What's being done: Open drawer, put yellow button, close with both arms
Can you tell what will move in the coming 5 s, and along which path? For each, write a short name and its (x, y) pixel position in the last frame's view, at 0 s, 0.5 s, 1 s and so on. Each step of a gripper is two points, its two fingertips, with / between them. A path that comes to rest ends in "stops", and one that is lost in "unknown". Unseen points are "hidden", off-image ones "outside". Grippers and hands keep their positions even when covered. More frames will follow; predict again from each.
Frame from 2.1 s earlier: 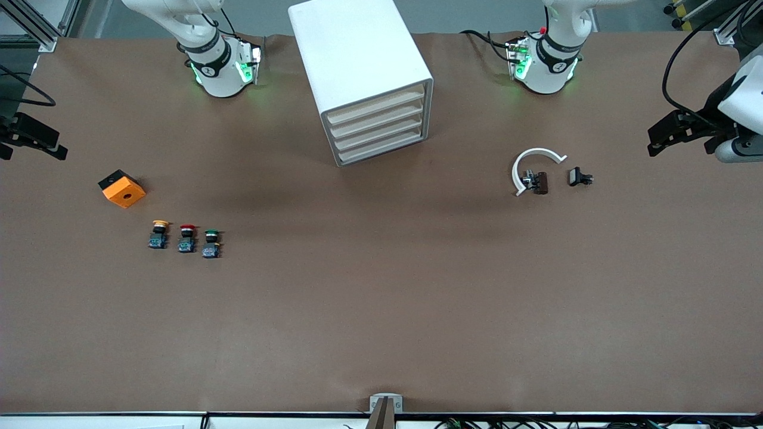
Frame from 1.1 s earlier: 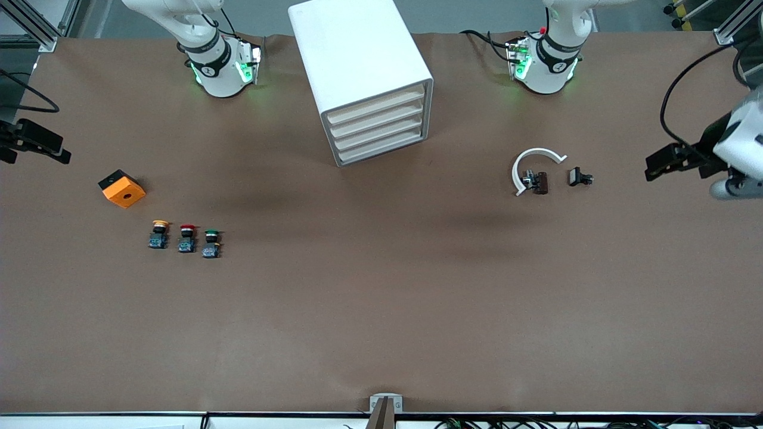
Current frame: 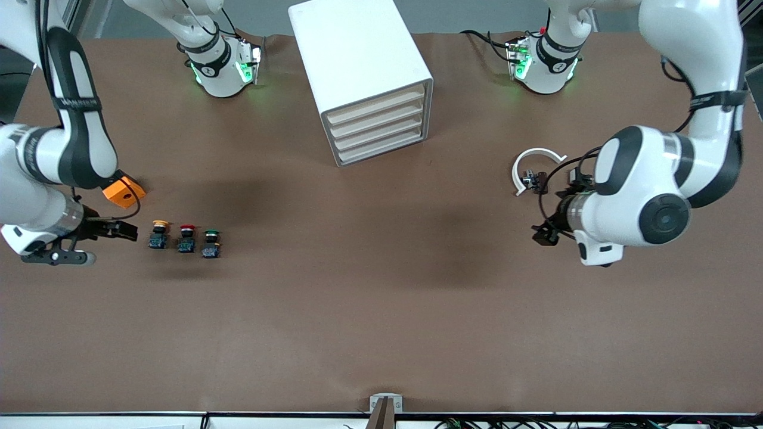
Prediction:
yellow button: (159, 235) (159, 235) (159, 235) (159, 235) (159, 235) (155, 231) (150, 212) (177, 184) (234, 150) (332, 120) (375, 141)
white drawer: (365, 66) (365, 66) (365, 66) (365, 66) (365, 66) (365, 66) (365, 66) (368, 74) (381, 110) (387, 125) (386, 131)
robot's left gripper: (537, 226)/(558, 195) (478, 209)/(480, 174) (435, 181)/(433, 150) (413, 155)/(409, 129) (398, 128)/(392, 102) (388, 113)/(383, 92) (382, 104)/(381, 98) (385, 110)/(384, 106) (401, 140)/(400, 137) (408, 157)/(407, 153) (419, 176)/(415, 162)
robot's right gripper: (96, 236)/(133, 237) (126, 247)/(158, 248) (136, 237)/(167, 238) (141, 235)/(171, 235) (152, 237)/(168, 238) (149, 235)/(163, 236) (144, 216)/(159, 217) (167, 185)/(183, 190) (226, 151)/(242, 160) (330, 117)/(342, 130) (370, 138)/(378, 152)

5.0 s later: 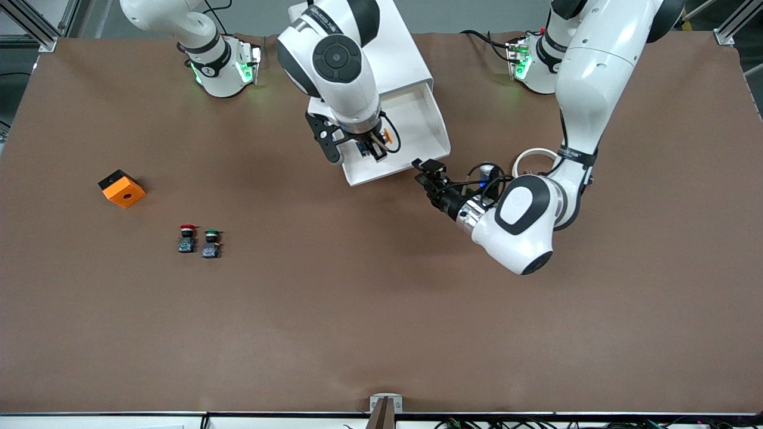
white drawer: (386, 131) (386, 131) (386, 131) (386, 131) (386, 131) (386, 131) (386, 130) (384, 125) (380, 115) (372, 94) (366, 71)
robot's left gripper: (417, 173)/(414, 161) (449, 211)/(446, 182) (490, 233)/(490, 200) (524, 244)/(524, 206) (510, 253)/(522, 216) (462, 246)/(487, 217) (411, 215)/(440, 193) (385, 180)/(416, 165) (376, 166)/(408, 154) (360, 152)/(392, 141) (351, 137)/(382, 125)
robot's right gripper: (368, 137)/(376, 151) (378, 140)/(385, 154) (378, 137)/(389, 158) (378, 134)/(394, 165) (329, 128)/(350, 160) (234, 121)/(266, 149) (134, 139)/(170, 153) (102, 153)/(138, 161) (78, 146)/(118, 151) (52, 138)/(97, 141) (36, 124)/(83, 127)

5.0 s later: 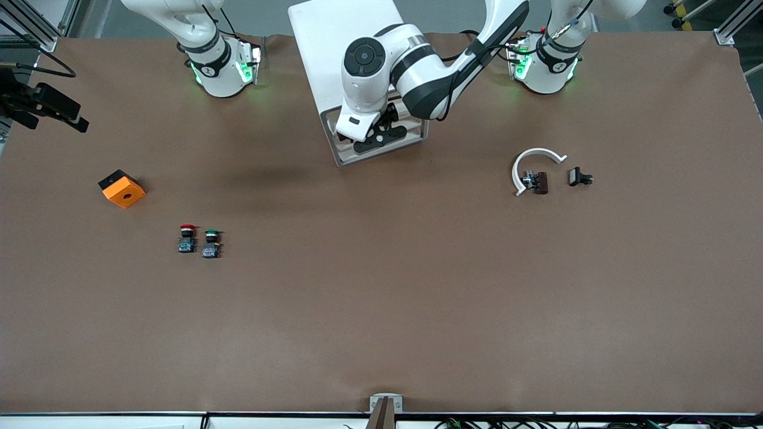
robot's left gripper: (351, 138)/(382, 126) (348, 133)/(377, 118) (363, 159)/(391, 140) (453, 235)/(477, 209) (554, 262)/(577, 232) (610, 259)/(634, 227) (644, 223)/(679, 195) (670, 179)/(719, 165) (679, 155)/(732, 148) (665, 140)/(718, 136) (655, 136)/(708, 134)
robot's right gripper: (38, 125)/(85, 128) (31, 124)/(78, 127) (30, 124)/(77, 127) (25, 124)/(74, 128) (25, 126)/(74, 130) (23, 126)/(72, 130) (22, 126)/(71, 130) (24, 128)/(73, 132) (27, 133)/(75, 137) stops

